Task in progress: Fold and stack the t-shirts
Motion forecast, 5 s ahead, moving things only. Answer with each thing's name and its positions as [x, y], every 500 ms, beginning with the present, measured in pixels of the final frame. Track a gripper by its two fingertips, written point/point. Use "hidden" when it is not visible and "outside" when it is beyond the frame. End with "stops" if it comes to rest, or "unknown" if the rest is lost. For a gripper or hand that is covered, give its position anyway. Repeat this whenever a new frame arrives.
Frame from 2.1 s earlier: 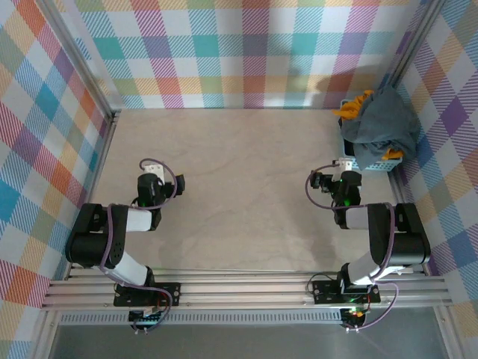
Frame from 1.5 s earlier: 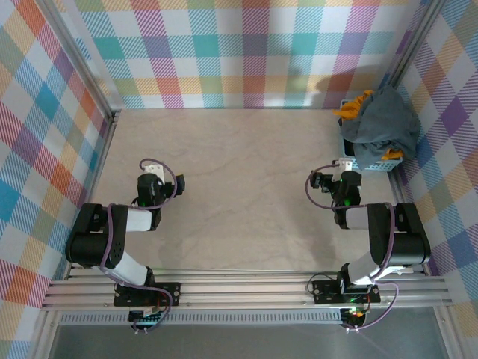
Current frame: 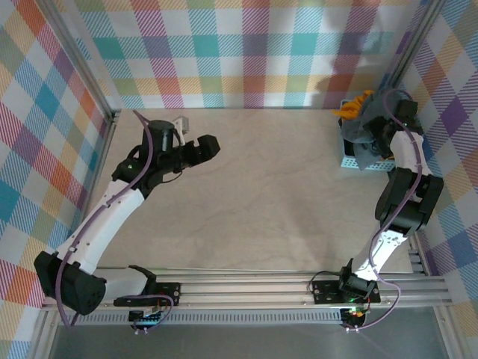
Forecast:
grey-blue t-shirt: [382, 126] [382, 121] [370, 117] [260, 133] [231, 184] [232, 185] [230, 186] [220, 187] [211, 188] [208, 193] [208, 194]
robot's left gripper: [197, 152]/[216, 144] [193, 157]/[208, 150] [193, 160]/[208, 153] [175, 163]/[192, 154] [185, 190]/[201, 182] [246, 197]/[271, 199] [252, 190]/[253, 190] [211, 145]/[211, 145] [171, 129]/[171, 129] [139, 147]/[140, 147] [133, 164]/[133, 164]
robot's right gripper: [369, 129]/[380, 148] [374, 132]/[374, 132] [366, 106]/[366, 106] [276, 80]/[276, 80] [269, 168]/[285, 174] [303, 186]/[316, 194] [305, 186]/[317, 195] [288, 184]/[300, 191] [251, 188]/[267, 194] [247, 187]/[259, 192] [249, 182]/[250, 182]

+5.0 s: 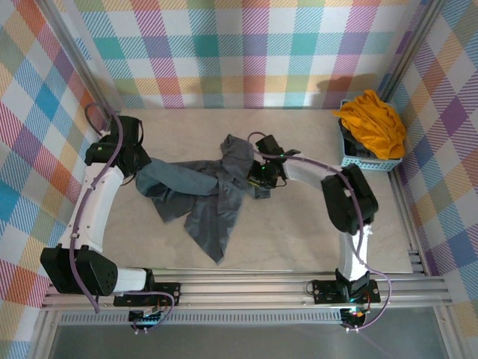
grey-blue t-shirt: [208, 194] [223, 188] [228, 192] stops
robot's left gripper: [132, 164]/[132, 164] [134, 163]/[134, 163] [156, 180]/[174, 173] [206, 214]/[224, 215] [217, 215]/[228, 214] [221, 214]/[229, 214] [217, 215]/[229, 215] [222, 212]/[231, 213] [224, 211]/[230, 211] [219, 212]/[230, 213] [227, 212]/[228, 212]
robot's right gripper: [253, 180]/[253, 180] [310, 144]/[310, 144] [316, 159]/[326, 166] [312, 168]/[323, 175] [305, 178]/[316, 185] [304, 178]/[314, 185] [303, 178]/[313, 185] [301, 181]/[311, 188] [300, 181]/[310, 188] [297, 184]/[307, 190] [294, 185]/[304, 191]

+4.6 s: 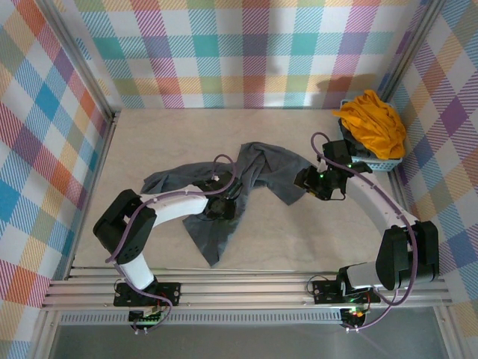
grey-blue t-shirt: [228, 192] [228, 192] [228, 192] [233, 181] [231, 164] [229, 152] [227, 150] [228, 143] [231, 127] [225, 125] [225, 145]
robot's left gripper: [218, 212]/[230, 212] [227, 212]/[228, 212] [225, 213]/[230, 213] [237, 187]/[237, 187] [254, 101]/[254, 101] [228, 53]/[228, 53] [224, 52]/[224, 52] [214, 50]/[214, 50] [178, 41]/[178, 41] [121, 10]/[121, 10] [168, 187]/[168, 187]
robot's right gripper: [296, 184]/[306, 190] [294, 185]/[304, 191] [293, 185]/[303, 191] [287, 190]/[297, 195] [278, 195]/[285, 203] [242, 191]/[251, 200] [191, 202]/[202, 207] [188, 193]/[194, 195] [244, 154]/[244, 154] [301, 43]/[301, 43] [290, 195]/[290, 195]

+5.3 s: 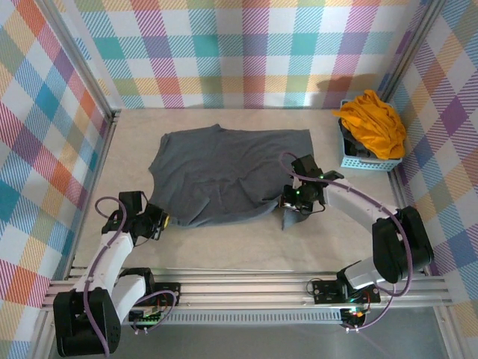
grey-blue t-shirt: [232, 175] [233, 179] [233, 179] [233, 179] [233, 180] [230, 177] [215, 161] [215, 164] [219, 111] [215, 112] [203, 151]
robot's left gripper: [167, 218]/[167, 218] [156, 218]/[156, 218] [153, 219]/[153, 219] [155, 219]/[155, 219] [154, 215]/[154, 215] [154, 205]/[154, 204] [107, 133]/[107, 133] [123, 88]/[123, 88] [112, 25]/[112, 25] [142, 166]/[146, 149] [149, 194]/[152, 186]
robot's right gripper: [283, 205]/[284, 206] [298, 216]/[311, 222] [305, 235]/[313, 249] [302, 234]/[308, 247] [302, 241]/[306, 253] [308, 219]/[308, 219] [326, 134]/[326, 134] [303, 87]/[303, 87] [331, 27]/[331, 28] [323, 131]/[329, 141] [289, 174]/[295, 179]

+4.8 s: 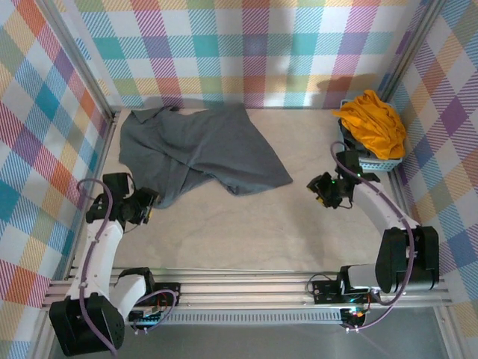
grey-blue t-shirt: [202, 151] [205, 152] [214, 157] [224, 169] stops
robot's left gripper: [150, 210]/[155, 198] [158, 195]/[161, 189] [156, 210]/[159, 204] [157, 225]/[160, 220] [154, 212]/[157, 207] [175, 181]/[182, 175] [188, 193]/[199, 189] [190, 196]/[201, 196] [193, 198]/[200, 198] [193, 192]/[193, 192] [186, 223]/[186, 223]
robot's right gripper: [310, 189]/[316, 197] [261, 169]/[267, 173] [288, 170]/[293, 174] [323, 203]/[328, 208] [310, 182]/[317, 187] [286, 175]/[293, 179] [288, 173]/[296, 178] [288, 173]/[296, 178] [289, 174]/[296, 179] [289, 174]/[296, 179] [289, 170]/[297, 174]

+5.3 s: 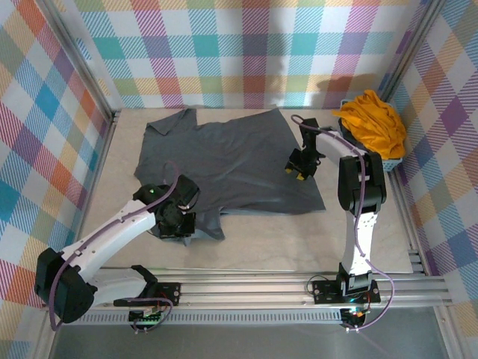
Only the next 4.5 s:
grey-blue t-shirt: [223, 172] [223, 175] [222, 179] [224, 178] [235, 177] [243, 179] [232, 184] stops
robot's left gripper: [186, 234]/[186, 234] [185, 247]/[185, 247] [183, 232]/[200, 229] [167, 210]/[175, 203] [179, 187]/[187, 182] [170, 202]/[179, 196] [164, 164]/[170, 156] [180, 135]/[183, 128] [165, 204]/[172, 196] [171, 210]/[178, 203]
robot's right gripper: [290, 172]/[297, 176] [293, 173]/[301, 178] [299, 169]/[307, 173] [288, 178]/[295, 181] [308, 185]/[313, 189] [305, 187]/[313, 193] [286, 179]/[295, 184] [274, 182]/[282, 187] [292, 199]/[302, 205] [291, 205]/[299, 211]

